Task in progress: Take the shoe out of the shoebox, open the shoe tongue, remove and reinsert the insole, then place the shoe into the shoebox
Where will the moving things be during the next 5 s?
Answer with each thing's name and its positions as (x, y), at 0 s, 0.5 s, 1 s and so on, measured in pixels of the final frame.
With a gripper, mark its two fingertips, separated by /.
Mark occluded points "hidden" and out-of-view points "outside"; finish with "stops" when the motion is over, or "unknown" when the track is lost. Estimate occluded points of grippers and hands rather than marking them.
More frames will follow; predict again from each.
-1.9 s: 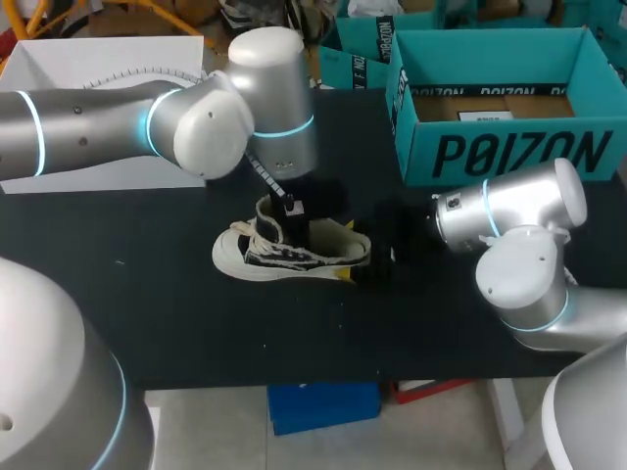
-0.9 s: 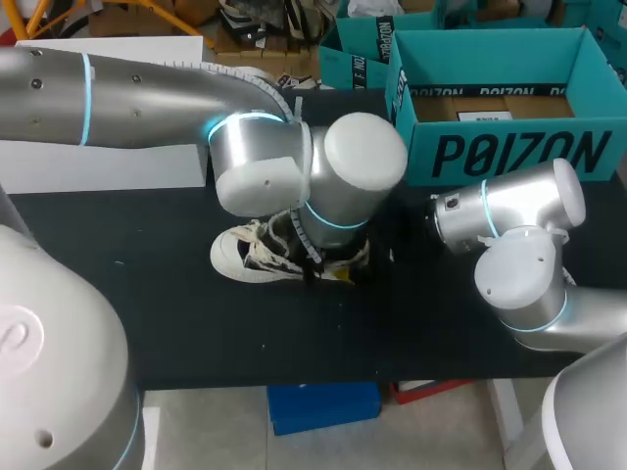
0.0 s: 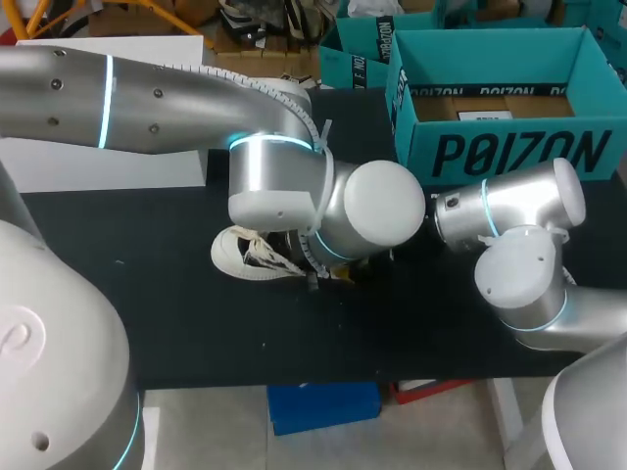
blue and white insole: hidden hidden hidden hidden (291, 245) (293, 244) (297, 244) (300, 244) stops
robot's left gripper: (290, 250)/(291, 260) (290, 256)/(290, 257) (287, 256)/(287, 257) (285, 254)/(285, 256) (281, 246)/(282, 247) (285, 247)/(285, 248) (294, 252)/(294, 253) (299, 252)/(299, 253) (308, 252)/(308, 258) (331, 225)/(330, 263) (352, 225)/(350, 266)

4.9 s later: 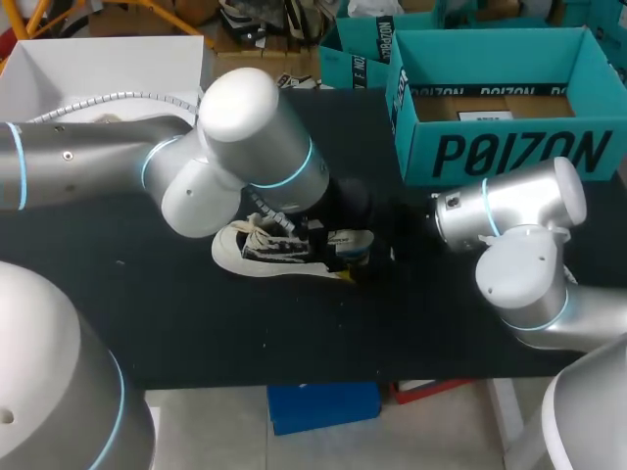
blue and white insole: (304, 244) (304, 244) (304, 243) (304, 240) (307, 227) (317, 205) (326, 190) (329, 180) (330, 166) (334, 146) (330, 139)
robot's left gripper: (348, 226)/(347, 268) (356, 230)/(355, 256) (350, 240)/(350, 244) (341, 238)/(341, 242) (341, 216)/(341, 220) (345, 174)/(344, 179) (337, 156)/(336, 160) (337, 154)/(335, 158) (325, 130)/(324, 133) (325, 92)/(323, 94) (319, 81)/(317, 83)

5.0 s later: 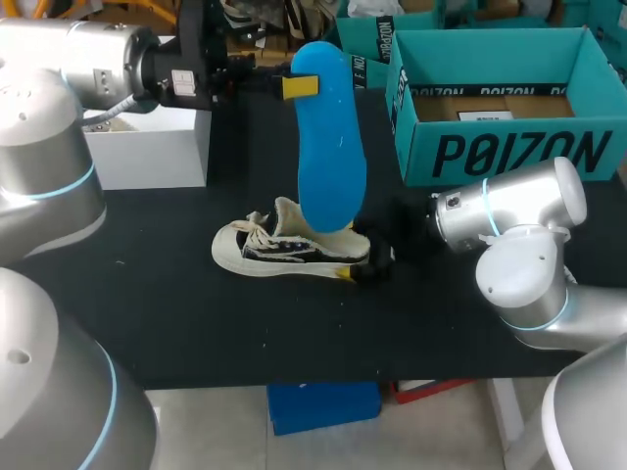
robot's right gripper: (334, 273)/(337, 240) (343, 276)/(347, 237) (357, 260)/(357, 223) (353, 252)/(351, 214) (346, 247)/(343, 209) (341, 247)/(339, 209) (340, 247)/(341, 209) (352, 256)/(352, 217) (358, 263)/(360, 225) (359, 271)/(363, 234) (362, 271)/(365, 234)

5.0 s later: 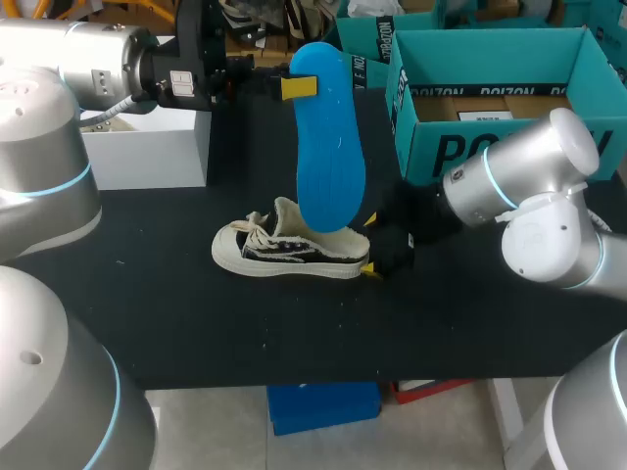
black and white canvas sneaker: (290, 246) (290, 246) (290, 246) (290, 246) (290, 246) (290, 246) (290, 245) (291, 242) (300, 236) (312, 208) (316, 187)
robot's right gripper: (362, 271)/(365, 234) (363, 260)/(363, 222) (356, 245)/(354, 208) (343, 230)/(341, 205) (329, 226)/(328, 209) (316, 229)/(315, 212) (311, 231)/(311, 229) (312, 229)/(312, 229) (316, 222)/(316, 221) (334, 192)/(334, 192) (340, 175)/(341, 174)

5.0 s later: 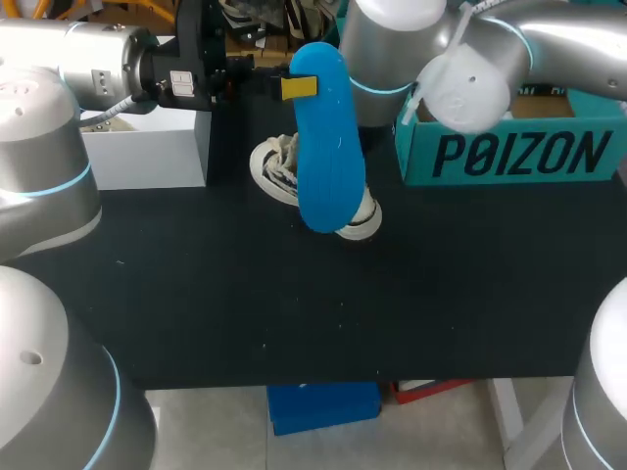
black and white canvas sneaker: (316, 187) (322, 199) (322, 208) (321, 214) (324, 219) stops
blue and white insole: (329, 139) (322, 143) (312, 147) (305, 147) (310, 148) (316, 142) stops
robot's right gripper: (340, 175)/(341, 174) (347, 197)/(348, 197) (346, 208)/(346, 208) (343, 217)/(344, 217) (345, 224)/(347, 224) (342, 216)/(379, 219) (363, 205)/(408, 213) (375, 191)/(416, 202) (381, 189)/(417, 201) (383, 174)/(409, 195) (388, 164)/(405, 189)

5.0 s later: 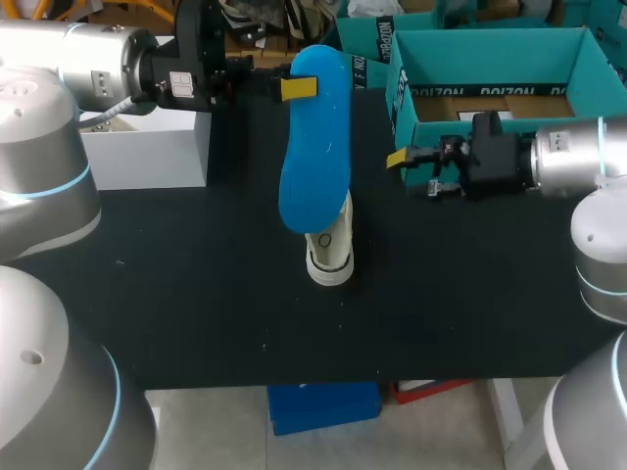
blue and white insole: (316, 142) (316, 142) (321, 133) (319, 148) (322, 145) (322, 149) (313, 184) (308, 212) (310, 217) (304, 237) (304, 234)
robot's left gripper: (317, 82)/(316, 84) (317, 82)/(316, 84) (323, 88)/(322, 91) (327, 127)/(326, 133) (326, 128)/(325, 134) (336, 159)/(334, 164) (308, 220)/(307, 224) (301, 251)/(301, 255) (305, 249)/(304, 253) (302, 299)/(301, 301) (296, 287)/(295, 289)
robot's right gripper: (388, 164)/(405, 189) (394, 155)/(399, 184) stops

